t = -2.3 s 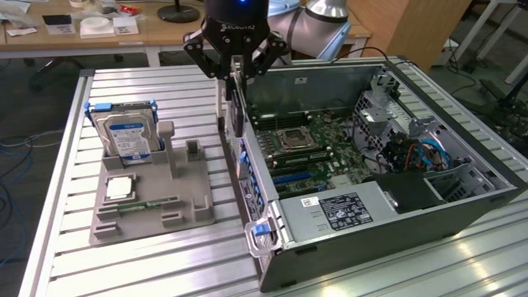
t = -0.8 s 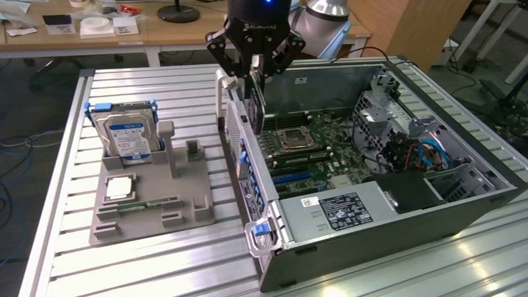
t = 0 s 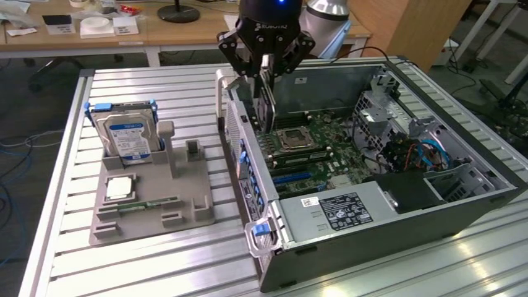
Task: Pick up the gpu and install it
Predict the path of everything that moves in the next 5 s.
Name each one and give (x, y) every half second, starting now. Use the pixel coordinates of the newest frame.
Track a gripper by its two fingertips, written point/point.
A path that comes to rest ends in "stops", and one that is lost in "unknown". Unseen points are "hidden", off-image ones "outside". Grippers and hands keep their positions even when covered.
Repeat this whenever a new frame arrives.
graphics card: (266, 98) (271, 98) (277, 97) (281, 97) (285, 97) (286, 97) (286, 97) (288, 96) (292, 96) (297, 95) (302, 95)
gripper: (266, 94)/(255, 95) (271, 94)/(260, 94) (276, 93)/(266, 94) (281, 93)/(271, 93) (285, 92)/(275, 93) (286, 92)/(276, 93) (286, 92)/(276, 93) (288, 92)/(278, 93) (292, 92)/(282, 92) (298, 91)/(288, 92) (303, 91)/(294, 91)

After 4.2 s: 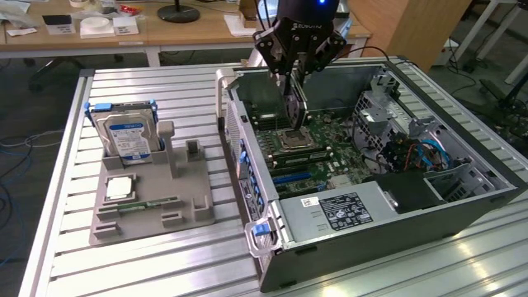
graphics card: (294, 96) (299, 95) (304, 94) (309, 94) (314, 93) (316, 93) (317, 93) (319, 92) (322, 92) (325, 92) (328, 92)
gripper: (294, 92)/(285, 92) (300, 91)/(290, 92) (305, 91)/(296, 91) (310, 90)/(301, 91) (315, 90)/(306, 90) (319, 89)/(310, 90) (320, 89)/(311, 90) (320, 89)/(311, 90) (321, 89)/(312, 90) (325, 89)/(316, 89) (329, 88)/(320, 89)

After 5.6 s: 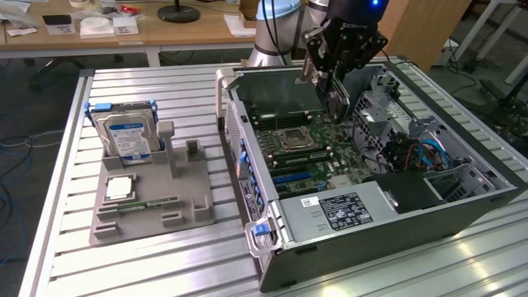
graphics card: (332, 91) (332, 91) (333, 90) (335, 90) (339, 90) (343, 89) (347, 89) (350, 89) stops
gripper: (333, 88)/(324, 88) (333, 88)/(324, 88) (334, 88)/(325, 88) (337, 88)/(328, 88) (341, 87)/(333, 88) (346, 87)/(337, 87) (351, 86)/(342, 87) (353, 86)/(344, 86) stops

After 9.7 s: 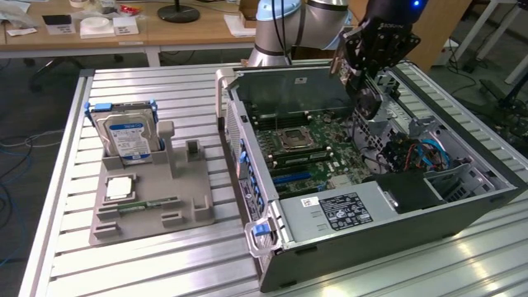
graphics card: (361, 87) (362, 87) (362, 87) (363, 87) (364, 87) (364, 87) (364, 87) (367, 86) (371, 85) (376, 85) (379, 84)
gripper: (364, 85)/(356, 85) (365, 85)/(357, 85) (366, 85)/(357, 85) (366, 85)/(358, 85) (367, 85)/(358, 85) (367, 85)/(358, 85) (368, 85)/(359, 85) (371, 84)/(362, 85) (376, 84)/(368, 84) (382, 83)/(374, 84) (385, 83)/(377, 83)

